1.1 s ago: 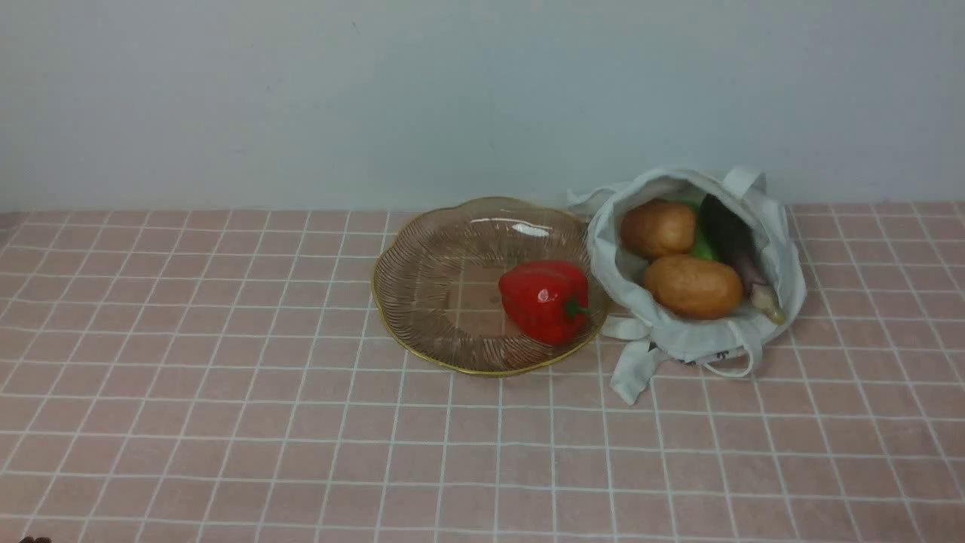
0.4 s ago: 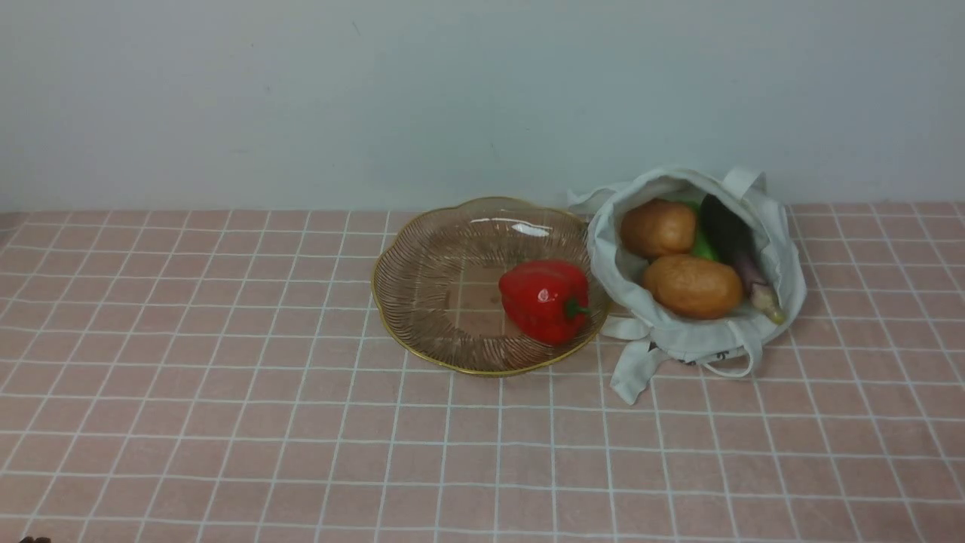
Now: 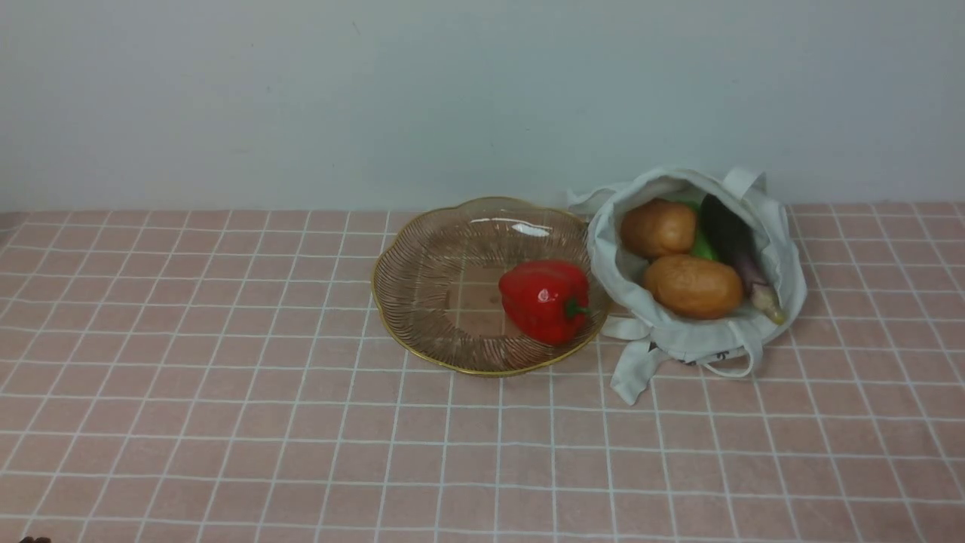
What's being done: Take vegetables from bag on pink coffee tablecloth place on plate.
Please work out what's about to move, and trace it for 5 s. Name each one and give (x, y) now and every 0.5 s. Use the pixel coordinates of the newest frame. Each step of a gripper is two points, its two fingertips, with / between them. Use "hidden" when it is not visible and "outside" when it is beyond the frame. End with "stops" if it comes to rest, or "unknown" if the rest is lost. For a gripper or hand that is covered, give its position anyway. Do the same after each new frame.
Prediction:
orange-brown potato: (694, 287) (694, 287) (694, 287) (694, 287) (694, 287) (689, 287) (679, 280) (698, 200) (626, 143) (490, 239) (482, 293)
robot's right gripper: outside outside outside (822, 372)/(825, 372) (718, 274)/(750, 270) (679, 300)/(730, 268) (681, 307)/(716, 286) (714, 225)/(758, 209) (604, 148)/(646, 148) (478, 270)/(518, 265) (467, 289)/(522, 281)

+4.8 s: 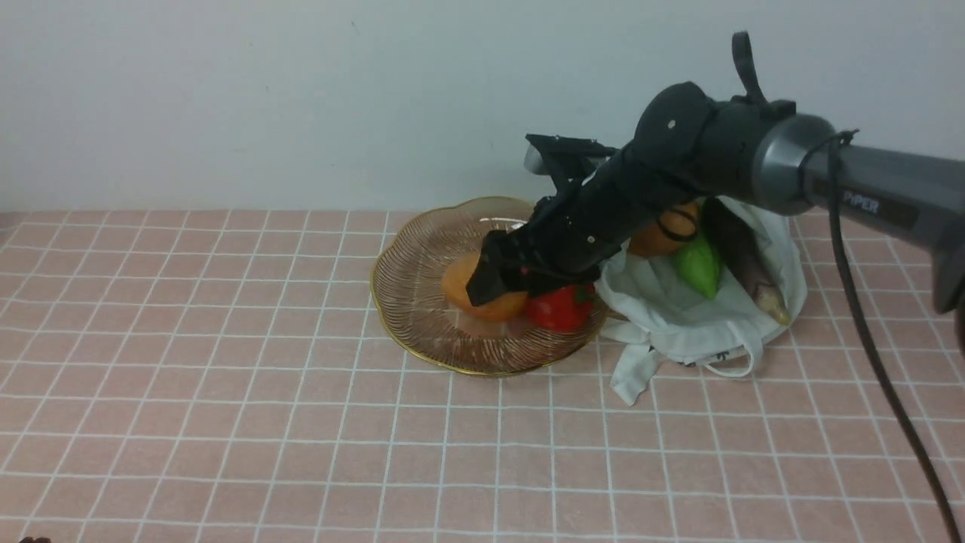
orange-brown potato: (484, 288) (478, 304) (467, 321) (466, 323) stops
robot's right gripper: (476, 295)/(523, 289) (462, 194)/(515, 191) outside outside outside outside outside outside outside outside outside

